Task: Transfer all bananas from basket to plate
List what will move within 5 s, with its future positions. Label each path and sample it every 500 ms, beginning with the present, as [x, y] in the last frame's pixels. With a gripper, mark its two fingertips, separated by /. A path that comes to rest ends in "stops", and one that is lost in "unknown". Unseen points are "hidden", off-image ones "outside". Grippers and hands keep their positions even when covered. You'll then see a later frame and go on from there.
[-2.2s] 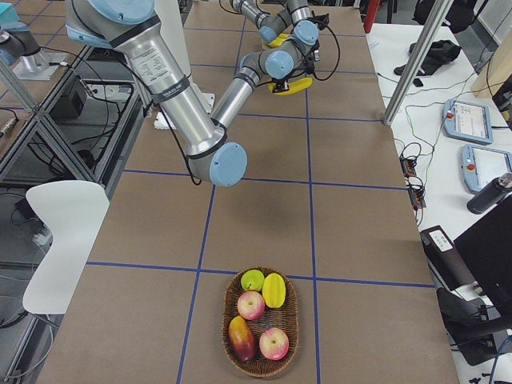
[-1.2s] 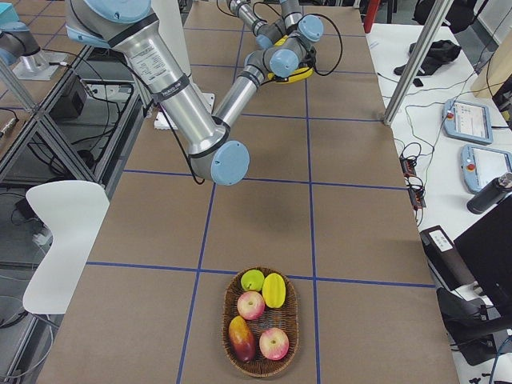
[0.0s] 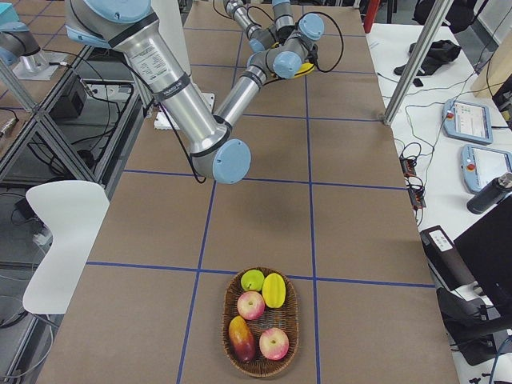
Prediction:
yellow banana: [293, 71] [294, 70] [291, 69] [288, 68] [285, 66] [285, 66] [284, 65] [283, 65] [283, 60] [285, 50] [282, 42]
robot's left gripper: [289, 76]/[293, 65] [290, 74]/[294, 63] [292, 75]/[296, 64] [293, 74]/[297, 63] [292, 75]/[295, 64] [290, 76]/[291, 66] [290, 76]/[291, 71] [290, 75]/[291, 71] [290, 70]/[290, 67] [291, 58]/[291, 55] [285, 45]/[285, 43]
robot's right gripper: [272, 68]/[274, 76] [274, 66]/[276, 75] [276, 63]/[278, 72] [273, 63]/[274, 71] [269, 61]/[270, 69] [267, 60]/[268, 69] [267, 60]/[268, 69] [270, 52]/[273, 73] [276, 61]/[278, 83] [279, 70]/[281, 92] [282, 71]/[284, 93]

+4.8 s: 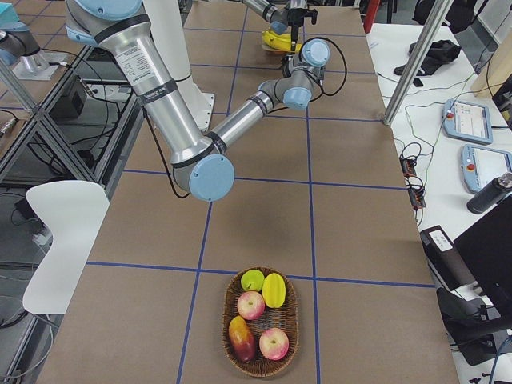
yellow banana: [286, 46] [279, 39] [274, 33] [278, 27] [281, 22] [285, 21] [287, 21] [288, 22] [288, 23] [288, 25] [287, 29]
robot's left gripper: [290, 49]/[290, 46] [279, 43]/[279, 41] [273, 40]/[273, 39] [277, 35]/[277, 33] [281, 29]/[282, 28] [286, 29]/[286, 27] [287, 28]/[287, 27] [287, 29]/[286, 28] [289, 30]/[288, 28] [290, 32]/[288, 31] [290, 35]/[288, 34]

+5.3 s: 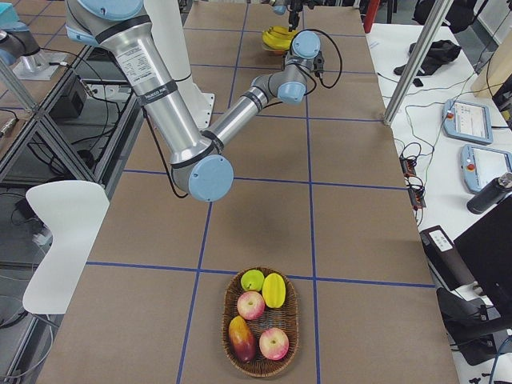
robot's left gripper: [290, 35]/[288, 34] [291, 34]/[287, 31] [296, 26]/[292, 23] [310, 12]/[305, 10] [319, 5]/[315, 7] outside/[320, 5] outside outside outside/[292, 0] outside/[290, 1] outside/[289, 2]
robot's right gripper: [283, 68]/[286, 90] [283, 65]/[285, 88] [283, 69]/[284, 92] [300, 96]/[300, 119] [311, 139]/[312, 163] [307, 179]/[310, 203] [303, 207]/[307, 232] [296, 219]/[302, 244] [295, 220]/[300, 246] [293, 218]/[298, 244] [292, 218]/[297, 244]

